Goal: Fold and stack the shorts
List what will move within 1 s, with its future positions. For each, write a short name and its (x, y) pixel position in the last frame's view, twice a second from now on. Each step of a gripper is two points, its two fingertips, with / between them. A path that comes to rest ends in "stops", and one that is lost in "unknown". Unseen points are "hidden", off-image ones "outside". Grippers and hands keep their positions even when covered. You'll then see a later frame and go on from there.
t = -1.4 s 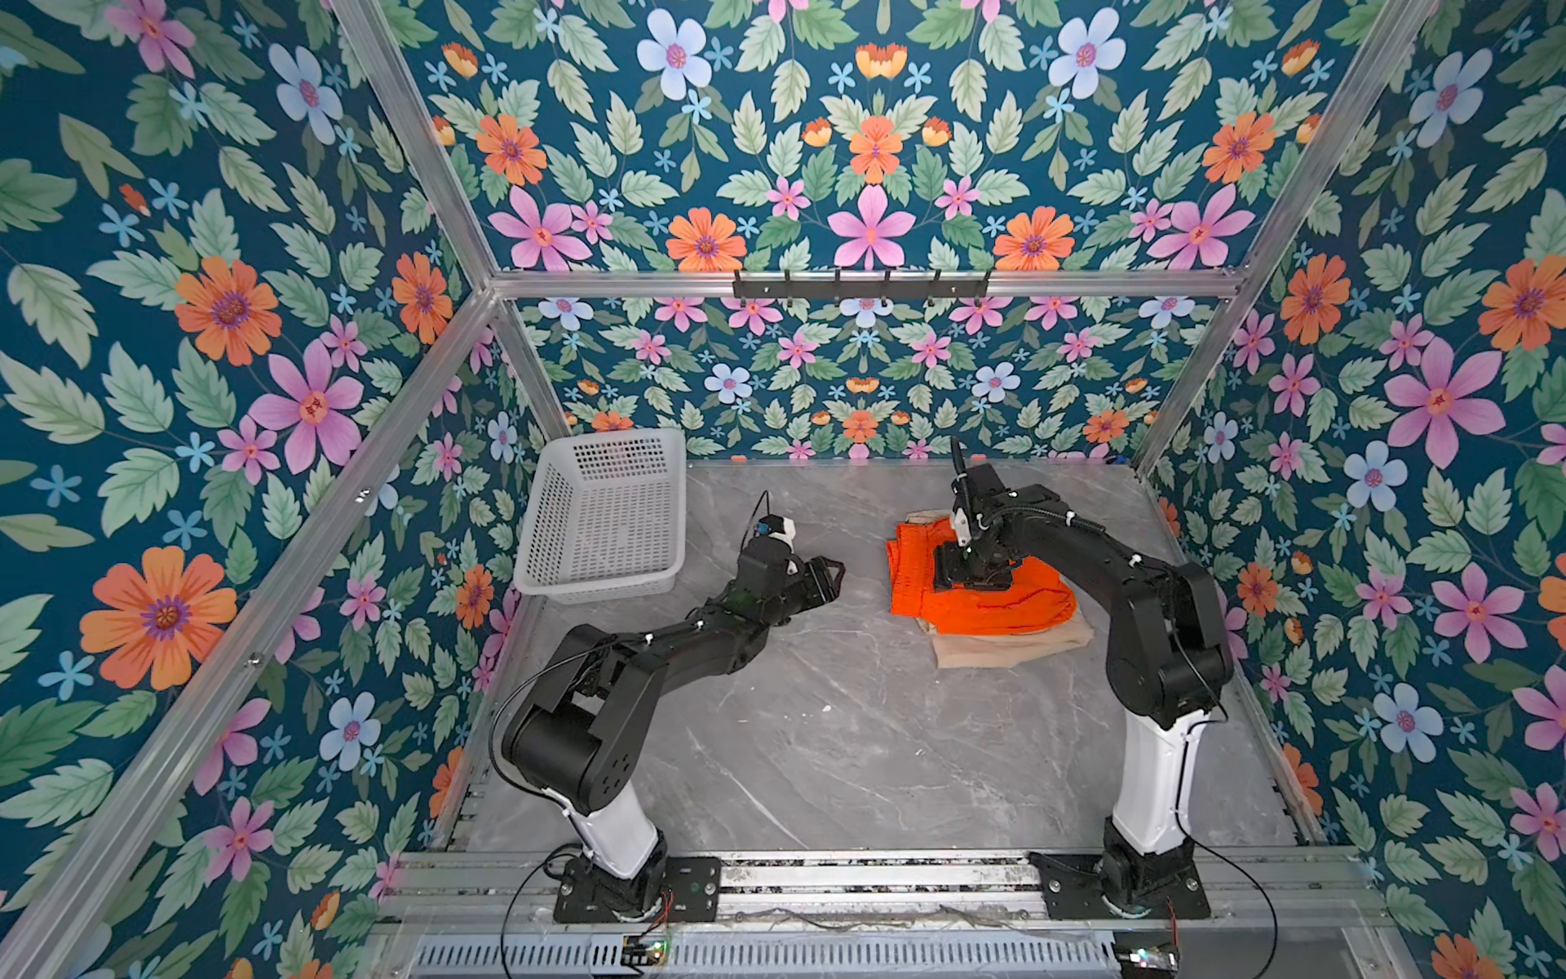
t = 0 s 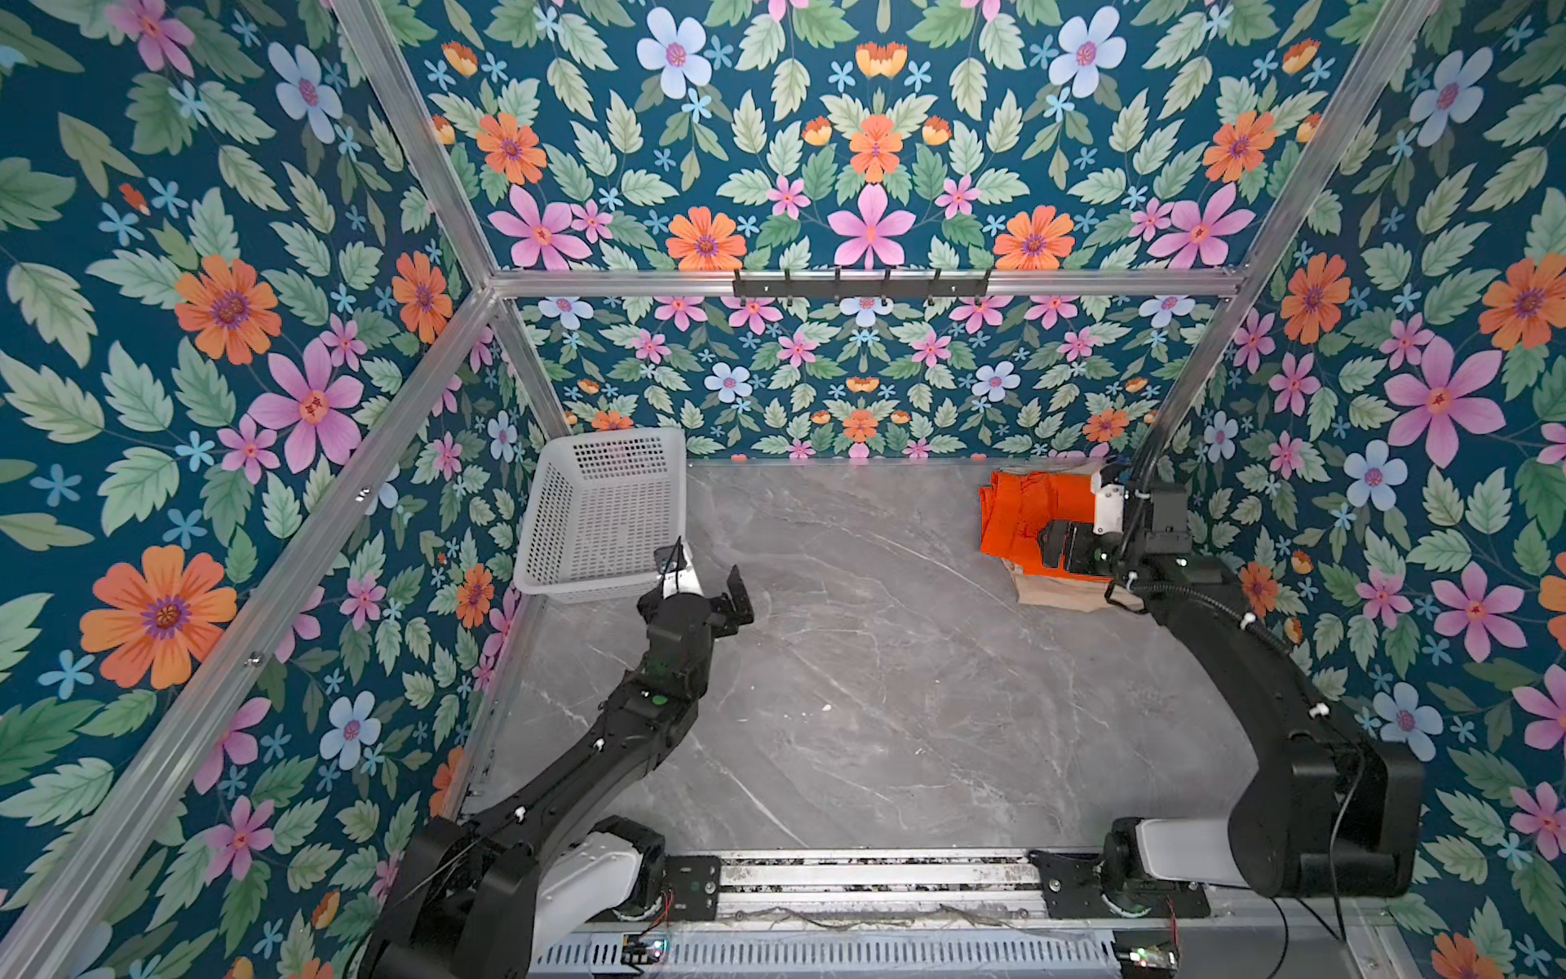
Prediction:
robot's left gripper: (673, 583)/(733, 571) (607, 642)/(670, 626) (592, 602)/(652, 585)
robot's right gripper: (1039, 536)/(1098, 543) (1027, 606)/(1083, 607) (1034, 606)/(1089, 608)

